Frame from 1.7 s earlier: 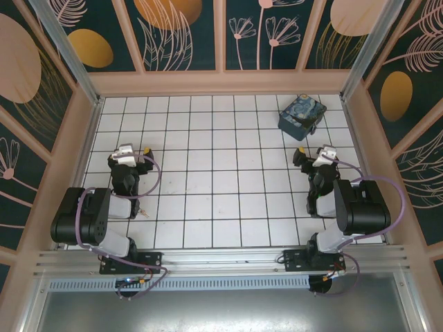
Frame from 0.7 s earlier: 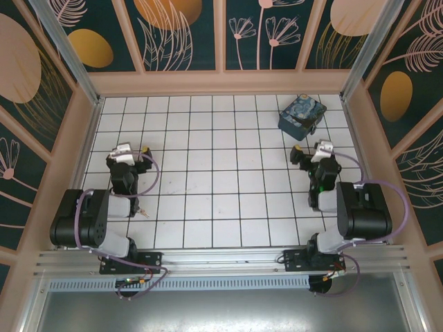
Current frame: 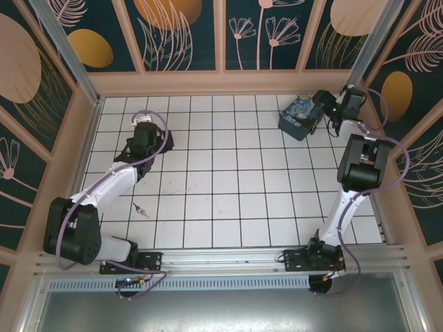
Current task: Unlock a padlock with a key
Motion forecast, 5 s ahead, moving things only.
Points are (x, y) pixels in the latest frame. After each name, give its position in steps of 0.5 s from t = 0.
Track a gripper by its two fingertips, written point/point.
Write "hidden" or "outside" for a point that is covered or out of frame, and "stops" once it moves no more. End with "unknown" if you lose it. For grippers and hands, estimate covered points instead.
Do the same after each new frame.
blue Starry Night tin box: (302, 117) (287, 125) (271, 133) (256, 142) (244, 148) (233, 149) (226, 149) stops
small dark padlock: (313, 129) (300, 137) (287, 145) (274, 154) (258, 163) (237, 167) (226, 167) stops
robot's left gripper: (140, 138)/(164, 131) (176, 150)/(199, 152) (180, 149)/(202, 150) (197, 146)/(217, 142) (232, 161)/(248, 154) (207, 148)/(224, 139) (168, 149)/(190, 139) (133, 207)/(145, 197) (132, 206)/(141, 200) stops
robot's right gripper: (318, 96)/(333, 106) (318, 90)/(331, 100) (299, 104)/(311, 109) (256, 129)/(270, 131) (256, 137)/(269, 141) (239, 151)/(252, 152) (244, 145)/(258, 147) (234, 149)/(244, 149) stops

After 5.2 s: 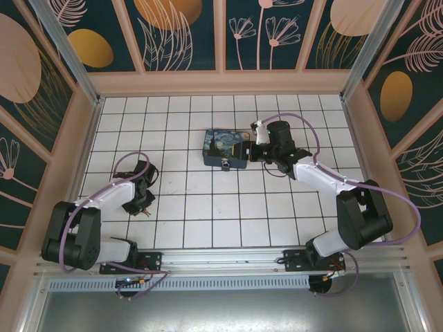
small keys on a ring: (145, 211) (147, 209) (161, 184) (191, 156) (194, 159) (197, 162) (200, 164) stops
robot's left gripper: (136, 206)/(141, 202) (139, 204)/(140, 203) (156, 178)/(157, 177) (190, 149)/(191, 149) (203, 150)/(204, 150) (202, 159)/(202, 159) stops
robot's right gripper: (233, 149)/(242, 149) (233, 150)/(242, 149) (204, 171)/(209, 166) (194, 175)/(198, 171) (211, 158)/(215, 156) (210, 165)/(213, 161) (205, 171)/(207, 168) (202, 168)/(205, 164) (200, 166)/(203, 162) stops

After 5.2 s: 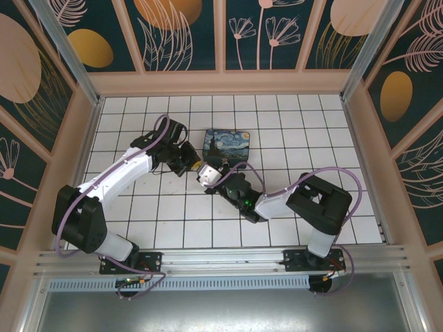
small keys on a ring: (201, 165) (200, 165) (197, 163) (194, 162) (195, 163) (194, 164) (191, 166) stops
robot's left gripper: (199, 161)/(200, 161) (196, 165)/(201, 158) (189, 167)/(195, 160) (188, 165)/(194, 157) (192, 163)/(196, 157) (193, 162)/(195, 160) (192, 162)/(192, 161) (189, 162)/(189, 161) stops
robot's right gripper: (200, 165)/(201, 164) (201, 167)/(201, 167) (205, 165)/(205, 165) (204, 168)/(204, 168) (200, 167)/(200, 167) (198, 168)/(198, 168) (198, 173)/(203, 167) (192, 170)/(197, 164) (190, 172)/(193, 167) stops

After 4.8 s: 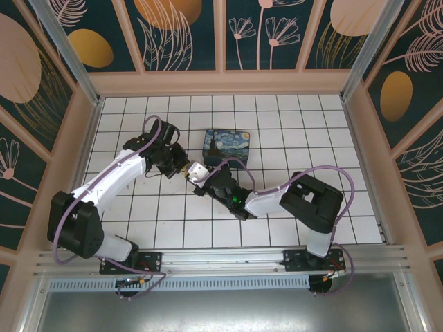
blue Starry Night tin box: (226, 149) (226, 149) (226, 149) (226, 149) (226, 149) (226, 149) (225, 147) (222, 149) (218, 155) (214, 166) (215, 173)
small keys on a ring: (188, 167) (188, 167) (196, 165) (224, 161) (260, 165) (260, 165) (258, 169) (259, 171) (261, 170) (260, 168) (250, 182)
robot's left gripper: (187, 163)/(187, 163) (186, 161)/(186, 161) (181, 163)/(191, 154) (187, 159)/(199, 153) (214, 172)/(229, 173) (218, 167)/(234, 168) (220, 165)/(230, 164) (219, 167)/(226, 167) (214, 164)/(222, 165) (205, 180)/(214, 180) (211, 179)/(220, 179)
robot's right gripper: (188, 169)/(190, 167) (190, 167)/(190, 167) (197, 166)/(197, 166) (228, 158)/(228, 158) (260, 166)/(260, 166) (261, 167)/(261, 167) (259, 171)/(259, 171) (261, 173)/(261, 173) (262, 170)/(262, 170) (261, 171)/(261, 171) (258, 174)/(258, 174)

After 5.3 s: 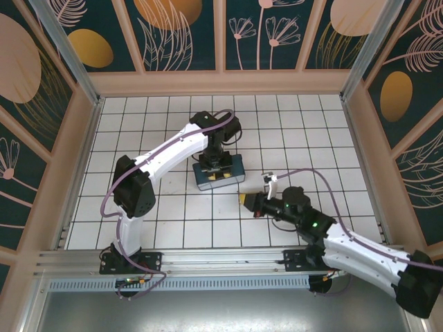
small keys on a ring: (240, 199) (232, 192) (231, 190) (230, 186) (226, 180) (227, 180) (227, 181) (230, 180) (238, 185) (234, 189) (231, 189)
robot's left gripper: (217, 177)/(225, 175) (218, 177)/(228, 173) (215, 170)/(229, 163) (193, 149)/(211, 146) (196, 156)/(210, 152) (203, 144)/(215, 140) (203, 156)/(215, 153) (208, 164)/(217, 159) (206, 154)/(216, 150) (205, 157)/(220, 156) (204, 161)/(218, 159)
robot's right gripper: (241, 195)/(241, 195) (232, 187)/(232, 187) (235, 183)/(235, 183) (231, 184)/(231, 184) (226, 175)/(226, 175) (230, 175)/(230, 175) (228, 177)/(228, 177) (232, 179)/(232, 179) (240, 180)/(240, 180) (235, 187)/(235, 187) (233, 186)/(233, 186)

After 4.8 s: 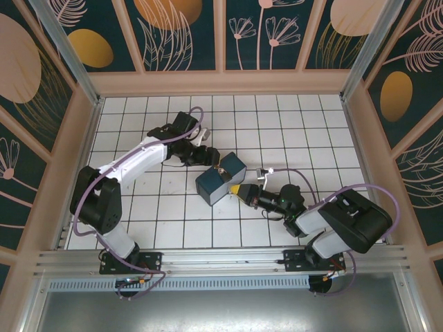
small dark padlock: (225, 176) (225, 176) (226, 176) (225, 174) (224, 172) (222, 170) (222, 168) (223, 166) (224, 166) stops
small keys on a ring: (231, 191) (231, 185) (232, 185) (231, 182) (229, 180) (228, 177) (228, 174) (230, 172) (232, 171) stops
robot's left gripper: (204, 161)/(218, 160) (204, 162)/(218, 160) (205, 162)/(219, 160) (210, 165)/(222, 163) (210, 165)/(221, 164) (210, 164)/(219, 163) (209, 162)/(218, 161) (209, 161)/(218, 160) (209, 162)/(218, 162) (213, 157)/(225, 156) (213, 156)/(225, 156)
robot's right gripper: (232, 187)/(232, 187) (233, 183)/(233, 183) (234, 182)/(234, 182) (233, 179)/(233, 179) (232, 178)/(232, 178) (229, 175)/(229, 175) (230, 172)/(230, 172) (231, 169)/(231, 169) (233, 169)/(233, 169) stops

